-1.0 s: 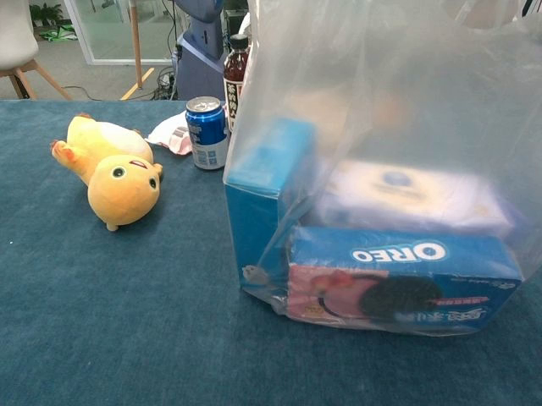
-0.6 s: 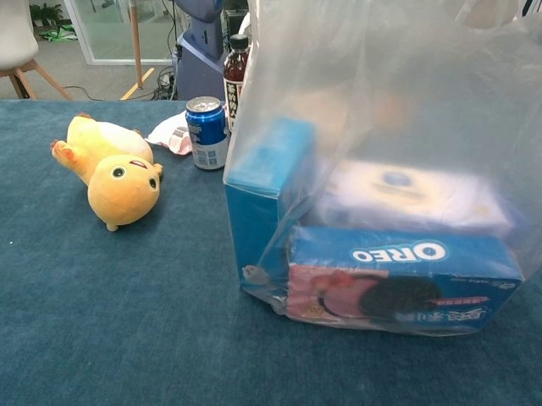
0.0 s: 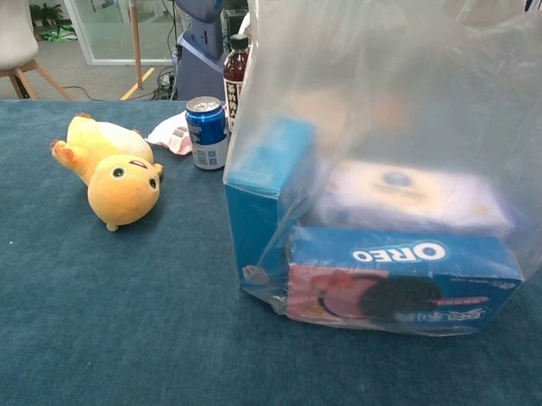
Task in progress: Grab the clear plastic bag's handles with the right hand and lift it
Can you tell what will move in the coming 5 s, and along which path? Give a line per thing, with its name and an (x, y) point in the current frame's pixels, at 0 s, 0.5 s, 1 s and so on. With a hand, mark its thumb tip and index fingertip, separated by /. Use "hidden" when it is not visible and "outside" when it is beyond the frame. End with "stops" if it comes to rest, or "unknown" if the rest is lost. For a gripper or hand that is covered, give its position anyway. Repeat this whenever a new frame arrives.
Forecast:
clear plastic bag with groceries: (388, 157) (388, 158) (386, 160) (372, 162) (357, 159) (345, 156) (341, 154) (354, 165) (334, 160) (331, 155) (355, 160)
five-fingered robot hand: outside (501, 12)/(484, 5) (523, 36)/(421, 26) (450, 32)/(354, 29) (387, 0)/(311, 8) (344, 0)/(277, 1) outside (326, 0)/(258, 8) (302, 0)/(231, 2) outside outside

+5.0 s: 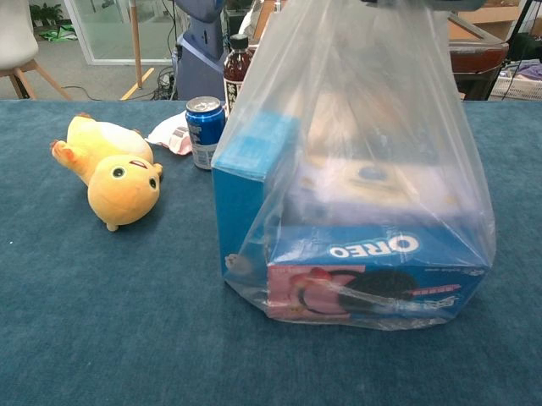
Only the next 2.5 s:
clear plastic bag with groceries: (356, 160) (352, 166) (333, 155) (324, 144) (310, 111) (306, 96)

